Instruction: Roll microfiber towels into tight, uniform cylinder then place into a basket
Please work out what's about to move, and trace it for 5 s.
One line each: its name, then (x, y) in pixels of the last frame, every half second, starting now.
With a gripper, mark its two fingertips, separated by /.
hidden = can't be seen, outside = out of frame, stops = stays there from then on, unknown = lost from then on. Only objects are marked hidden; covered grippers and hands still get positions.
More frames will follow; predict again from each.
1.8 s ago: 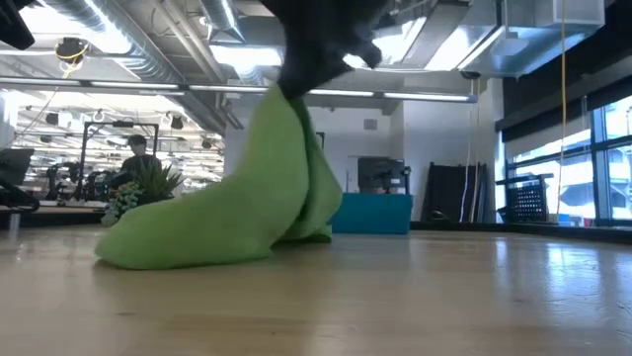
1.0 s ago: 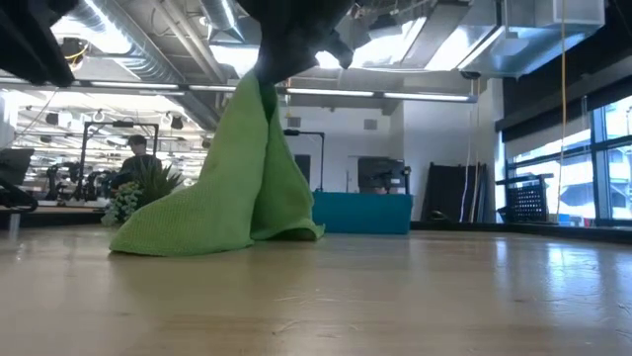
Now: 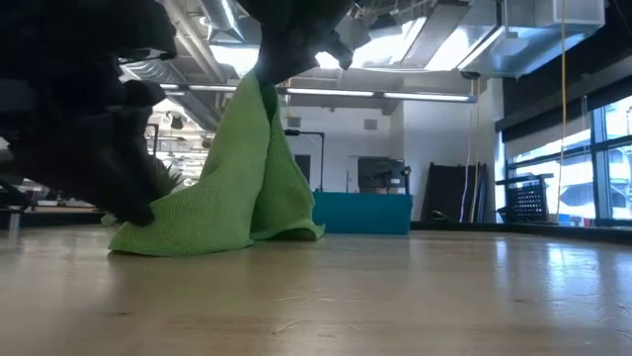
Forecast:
green microfiber towel: (232, 195) (235, 192) (216, 159) (234, 133) (247, 119) (243, 111) (255, 165) (255, 191) (259, 227) (262, 253) (262, 256)
robot's left gripper: (160, 209)/(149, 219) (173, 204)/(173, 204) (125, 87)/(125, 87) (162, 30)/(162, 30) (190, 2)/(190, 2) outside (72, 94)/(72, 94) outside outside outside outside
robot's right gripper: (253, 89)/(254, 89) (256, 92)/(257, 93) (307, 99)/(307, 99) (346, 69)/(346, 70) (335, 39)/(335, 39) (335, 15)/(335, 15) (382, 87)/(382, 87) (417, 146)/(417, 146) (395, 102)/(391, 117) (80, 29)/(115, 71) outside/(21, 192)

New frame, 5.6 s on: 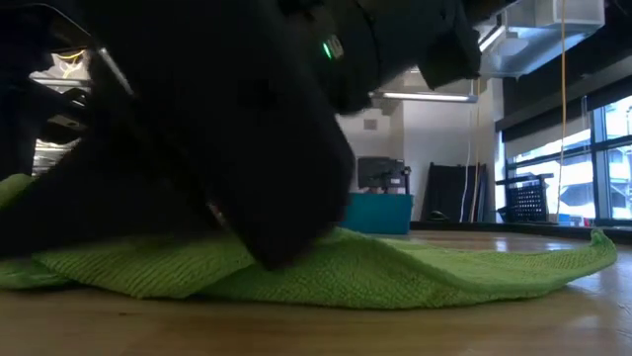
green microfiber towel: (262, 260) (262, 260) (262, 260) (262, 255) (262, 249) (262, 244) (262, 243) (262, 243) (262, 243) (262, 243) (252, 230)
robot's left gripper: (12, 202)/(12, 202) (11, 202)/(11, 202) outside outside outside outside outside outside outside outside outside
robot's right gripper: outside/(11, 216) outside outside/(37, 299) (43, 340)/(74, 316) (126, 272)/(127, 272) (192, 251)/(192, 251) (194, 250)/(194, 250) (193, 250)/(193, 250) (189, 246)/(189, 246) (189, 246)/(189, 246) (202, 208)/(202, 208)

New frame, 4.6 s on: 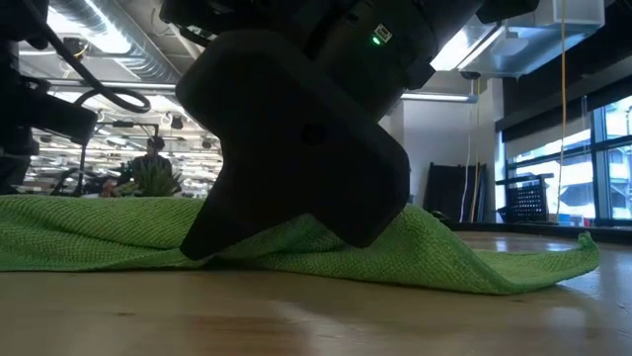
green microfiber towel: (262, 243) (249, 227) (264, 174) (254, 130) (245, 115) (242, 117) (224, 137) (191, 167) (176, 183) (189, 202) (206, 218)
robot's left gripper: outside outside (73, 68)/(73, 68) outside outside outside (77, 64)/(77, 64) outside outside (31, 151)/(31, 151) (121, 152)/(121, 152)
robot's right gripper: (189, 246)/(189, 246) (207, 169)/(207, 169) outside outside outside outside (348, 16)/(348, 16) (355, 66)/(355, 66) (358, 60)/(358, 60) (343, 168)/(343, 168) (356, 184)/(356, 184)

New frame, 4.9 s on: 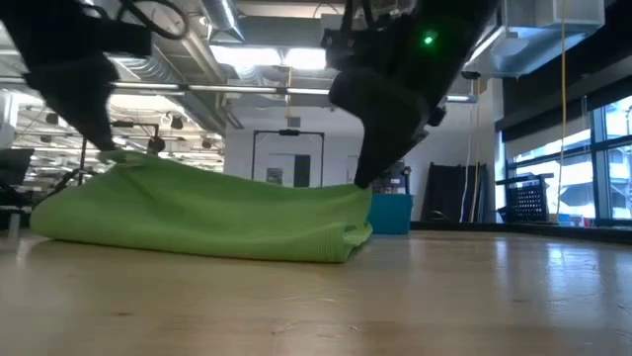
green microfiber towel: (204, 219) (212, 217) (220, 215) (225, 222) (227, 233) (224, 235) (224, 237) (234, 241) (237, 241) (237, 242) (219, 243)
robot's left gripper: (110, 151)/(110, 151) (150, 153)/(150, 153) (178, 157)/(178, 157) (182, 161)/(184, 163) (175, 176)/(178, 179) (117, 219)/(118, 223) (110, 223)/(111, 228) (142, 222)/(142, 226) (172, 190)/(172, 193) (166, 216)/(166, 218) (149, 234)/(148, 236)
robot's right gripper: (359, 184)/(359, 184) (351, 183)/(351, 183) (356, 187)/(357, 187) (352, 191)/(360, 185) (334, 200)/(351, 193) (326, 231)/(344, 227) (309, 244)/(327, 247) (301, 238)/(321, 248) (261, 162)/(280, 173) (317, 220)/(337, 217) (307, 242)/(328, 248)

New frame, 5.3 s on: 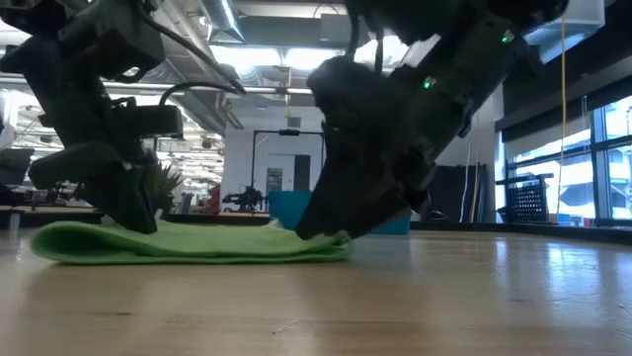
green microfiber towel: (193, 243) (193, 245) (193, 245) (175, 245) (154, 245) (143, 246) (137, 247) (133, 248) (149, 241) (167, 216) (174, 199)
robot's left gripper: (145, 238)/(141, 241) (166, 227)/(161, 230) (169, 212)/(163, 214) (147, 232)/(141, 234) (160, 231)/(155, 233) (158, 183)/(152, 183) (106, 156)/(95, 154) stops
robot's right gripper: (298, 234)/(320, 245) (281, 207)/(305, 223) (265, 160)/(290, 171) (297, 236)/(321, 242) (268, 247)/(295, 258) (254, 183)/(272, 192) (240, 194)/(247, 196) (244, 282)/(249, 255) (245, 264)/(245, 262) (218, 180)/(219, 179) (213, 130)/(213, 130)

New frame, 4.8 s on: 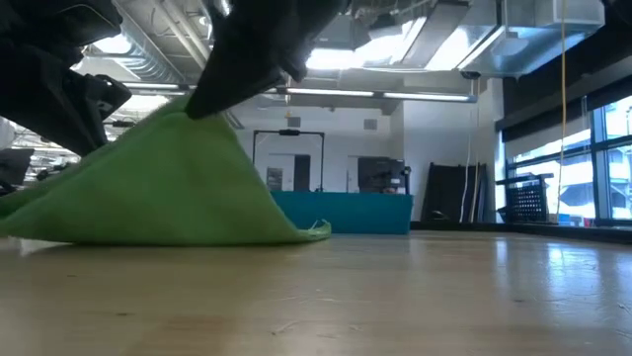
green microfiber towel: (158, 193) (199, 208) (231, 220) (230, 224) (229, 228) (225, 230) (220, 231) (184, 239) (173, 241) (170, 240) (168, 240)
robot's left gripper: (104, 153)/(92, 151) (96, 152)/(83, 150) (89, 151)/(76, 148) (89, 151)/(76, 149) (111, 149)/(102, 146) (159, 196)/(158, 197) (136, 242)/(132, 245) (52, 258)/(40, 261) (67, 252)/(57, 255) (68, 203)/(56, 204) (79, 184)/(57, 185)
robot's right gripper: (192, 115)/(193, 116) (253, 173)/(253, 173) (300, 181)/(300, 181) (299, 189)/(303, 188) (285, 185)/(303, 182) (258, 207)/(278, 204) (254, 248)/(274, 245) (244, 259)/(266, 255) (225, 248)/(247, 244) (208, 210)/(228, 207) (189, 127)/(210, 136)

